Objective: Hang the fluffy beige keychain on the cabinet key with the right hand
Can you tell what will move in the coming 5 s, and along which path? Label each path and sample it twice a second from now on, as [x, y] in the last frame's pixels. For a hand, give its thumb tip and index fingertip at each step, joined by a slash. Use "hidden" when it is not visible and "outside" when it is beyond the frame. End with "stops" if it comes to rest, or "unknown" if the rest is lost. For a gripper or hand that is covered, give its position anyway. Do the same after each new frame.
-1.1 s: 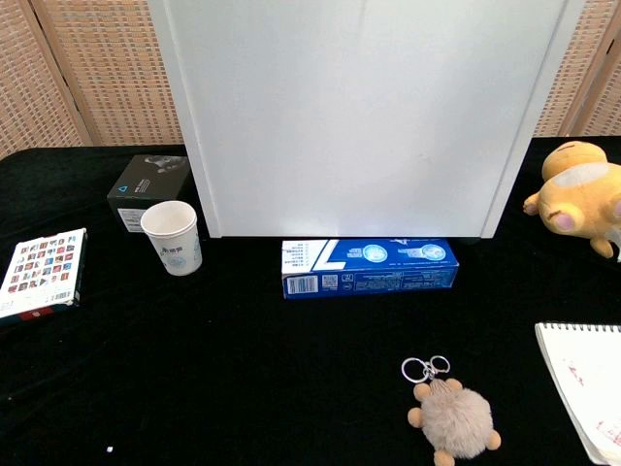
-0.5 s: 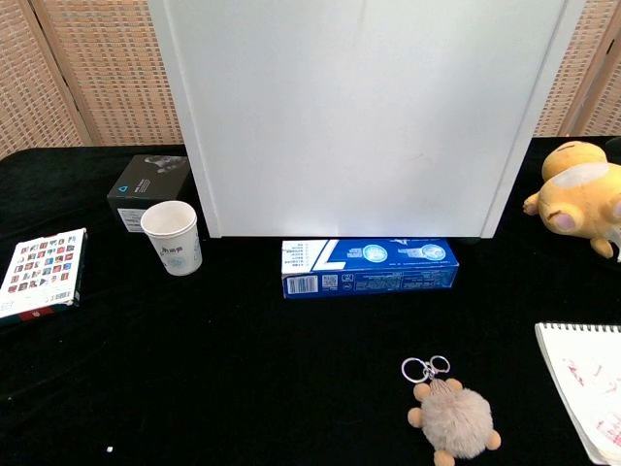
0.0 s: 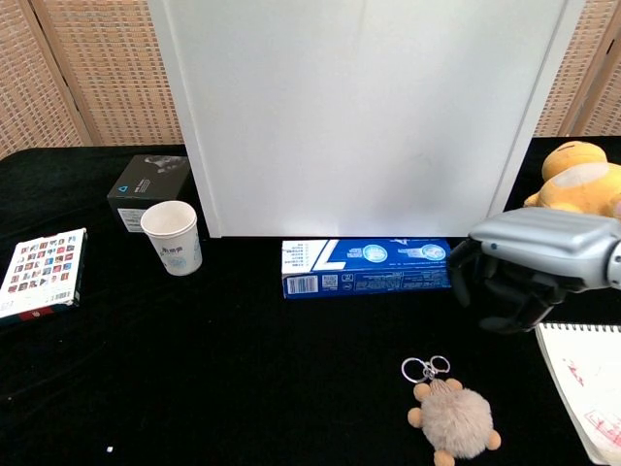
fluffy beige keychain: [452, 417] [452, 417] [452, 417] [452, 417] [452, 417] [452, 416] [435, 379] [407, 317] [431, 203] [447, 124] [413, 71]
right robot hand: [482, 323]/[466, 303] [422, 348]/[412, 337] [414, 360]/[406, 351] [409, 367]/[402, 358] [407, 366]/[403, 358] [403, 359]/[400, 353] [403, 322]/[400, 316] [408, 265]/[406, 258] [432, 120]/[428, 112] [439, 51]/[435, 43] outside

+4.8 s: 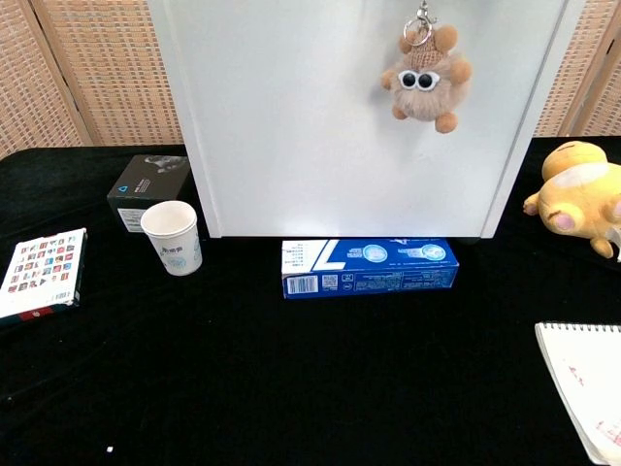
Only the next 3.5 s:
fluffy beige keychain: [427, 76] [391, 64] [363, 64] [362, 62] [358, 69] [359, 87] stops

